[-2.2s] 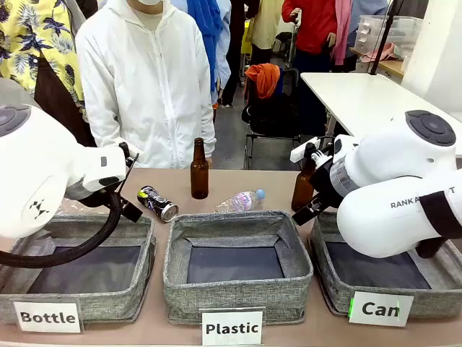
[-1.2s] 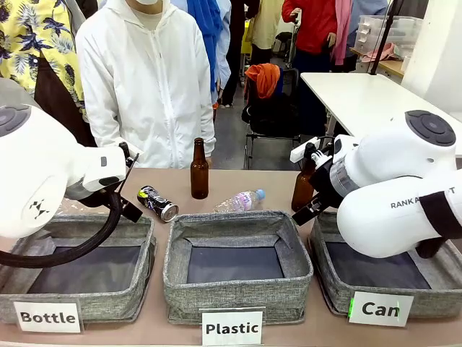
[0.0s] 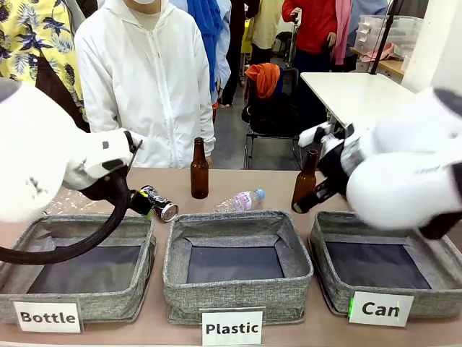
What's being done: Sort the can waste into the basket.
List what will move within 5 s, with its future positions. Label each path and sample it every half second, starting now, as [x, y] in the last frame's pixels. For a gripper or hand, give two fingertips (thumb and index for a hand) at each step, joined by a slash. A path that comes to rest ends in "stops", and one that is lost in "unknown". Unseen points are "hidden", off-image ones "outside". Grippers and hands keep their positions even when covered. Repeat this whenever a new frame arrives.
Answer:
large clear plastic bottle: [82, 193] [82, 193] [82, 193] [82, 193] [82, 193] [82, 193] [82, 193] [85, 180] [89, 164] [138, 156] [200, 211]
hand on the left: outside outside outside outside outside [160, 140]/[163, 149] [121, 164]/[101, 171] [115, 160]/[90, 166] [119, 145]/[95, 153] [147, 136]/[127, 153] [194, 185]/[181, 201]
robot's left gripper: [150, 215]/[122, 202] [121, 173]/[99, 180] outside outside outside stops
robot's right gripper: [322, 193]/[297, 207] [382, 164]/[363, 156] outside outside outside outside [456, 155]/[416, 140] [440, 157]/[396, 151] [430, 164]/[387, 162] [391, 178]/[356, 175] [372, 189]/[342, 183]

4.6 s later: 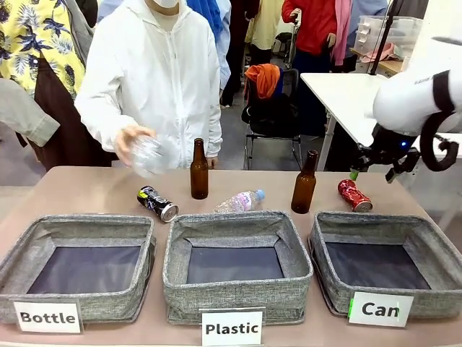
large clear plastic bottle: [150, 155] [212, 225] [224, 254] stops
dented red can: [355, 195] [355, 195] [355, 195] [354, 195] [354, 196] [358, 191] [380, 169] [403, 170] [424, 192] [430, 208] [403, 250]
hand on the left: [154, 134]/[134, 154] [204, 198]/[193, 212] [206, 220]/[201, 234] [193, 192]/[191, 205] [180, 164]/[181, 175] [170, 142]/[173, 152] [166, 146]/[170, 155] outside outside outside outside
hand on the right: [209, 166]/[214, 168] outside outside outside outside [206, 165]/[210, 170] outside outside outside [215, 170]/[221, 173] [216, 158]/[222, 162]
robot's right gripper: [387, 182]/[353, 178] [371, 192]/[340, 186] [366, 197]/[337, 191] [354, 199]/[346, 198] [350, 200]/[349, 200] [354, 198]/[346, 197] [375, 170]/[367, 169] [401, 164]/[394, 166] [416, 207]/[418, 212] [422, 217]/[427, 222] [418, 210]/[429, 222]

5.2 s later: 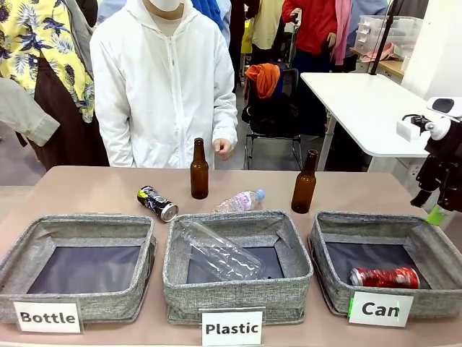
small plastic bottle with blue cap: [239, 203] [239, 204] [241, 203] [257, 207] [258, 243] [260, 255] stops
hand on the right: [217, 150]/[222, 154] [230, 189]/[243, 195] [239, 196]/[253, 202] [242, 190]/[252, 192] [253, 186]/[258, 210] [231, 172]/[237, 185] outside outside outside outside outside
robot's left gripper: outside outside outside outside outside outside outside [20, 110]/[15, 146] [107, 125]/[84, 147] [109, 161]/[79, 165] [110, 163]/[78, 165]
robot's right gripper: [418, 207]/[432, 223] [415, 202]/[433, 222] [407, 181]/[410, 170] [403, 147]/[406, 107] [400, 151]/[402, 112] stops

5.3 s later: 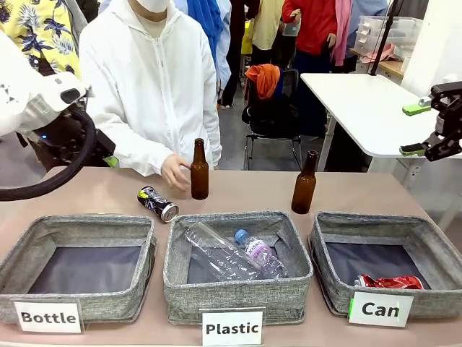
brown glass bottle: [199, 171] [201, 168] [172, 173] [142, 194] [123, 223] [106, 247] [98, 255] [90, 263] [85, 268] [88, 266] [96, 259]
hand on the left: [191, 167]/[189, 183] [196, 162]/[201, 181] [170, 163]/[166, 184] [141, 163]/[137, 183] [124, 160]/[127, 175] [115, 157]/[123, 167] [138, 151]/[144, 160] [160, 146]/[165, 154] [175, 145]/[178, 153] [177, 150]/[180, 157] outside
hand on the right: outside outside outside outside outside outside outside outside [208, 168]/[211, 172] [217, 168]/[221, 172] [246, 163]/[253, 166]
robot's left gripper: [114, 164]/[82, 165] [149, 167]/[137, 152] [94, 171]/[115, 151] outside outside outside outside [72, 135]/[91, 121] [136, 164]/[149, 149] [148, 196]/[161, 174] [147, 202]/[159, 181]

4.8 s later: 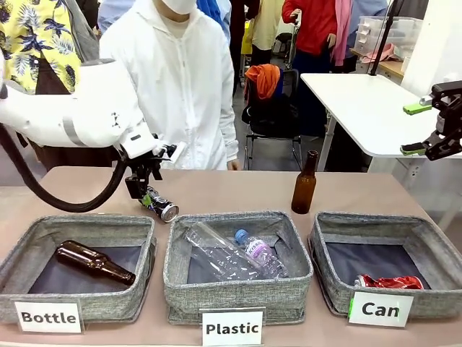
black patterned can: [157, 203] [157, 203] [158, 203] [158, 204] [160, 203] [138, 184] [73, 159] [22, 139] hidden hidden [11, 87]
brown glass bottle: [93, 262] [100, 254] stops
brown glass bottle: [305, 184] [305, 184] [302, 181] [297, 176] [242, 147] [204, 140] [159, 162] [116, 191] [88, 245] [77, 267] [78, 270]
hand on the left: outside outside outside outside [183, 153]/[185, 159] [199, 133]/[206, 150] [160, 152]/[153, 171] [123, 177]/[104, 198] [94, 227]/[71, 247] [112, 209]/[97, 224] [162, 144]/[163, 152]
hand on the right: [230, 168]/[235, 171] [271, 155]/[280, 157] [288, 175]/[302, 178] [284, 176]/[302, 187] [236, 140]/[243, 156] [211, 132]/[216, 145] [212, 150]/[216, 159] [211, 164]/[215, 170] [206, 164]/[208, 170] [201, 165]/[205, 170] [198, 167]/[203, 171]
robot's left gripper: [149, 202]/[161, 180] [146, 203]/[158, 183] [150, 210]/[163, 192] [152, 211]/[161, 198] [154, 209]/[160, 201] [131, 191]/[136, 183] [74, 162]/[82, 155] outside outside outside outside

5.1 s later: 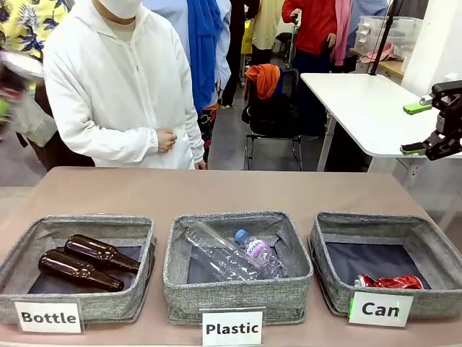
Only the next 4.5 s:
black patterned can: [11, 87] [159, 144] [266, 165] [361, 196] [363, 227] [365, 259] [370, 256] [376, 254] stops
hand on the left: [173, 132]/[176, 138] [173, 134]/[175, 142] [175, 135]/[177, 142] [183, 136]/[187, 143] [185, 138]/[189, 146] [186, 140]/[190, 150] [188, 140]/[192, 148] stops
hand on the right: [197, 168]/[202, 171] [199, 168]/[204, 171] [201, 168]/[205, 172] [206, 168]/[211, 172] [208, 168]/[213, 172] stops
robot's left gripper: [4, 111]/[15, 102] [156, 161]/[163, 154] [262, 176]/[263, 169] [376, 210]/[373, 199] [392, 219]/[388, 209] [395, 217]/[388, 200] [391, 211]/[381, 188] [314, 178]/[306, 168] [204, 141]/[197, 150] [112, 117]/[113, 139]
robot's right gripper: [403, 150]/[405, 111] [425, 146]/[427, 106] outside outside outside outside outside outside [401, 149]/[404, 110] [335, 172]/[340, 137]

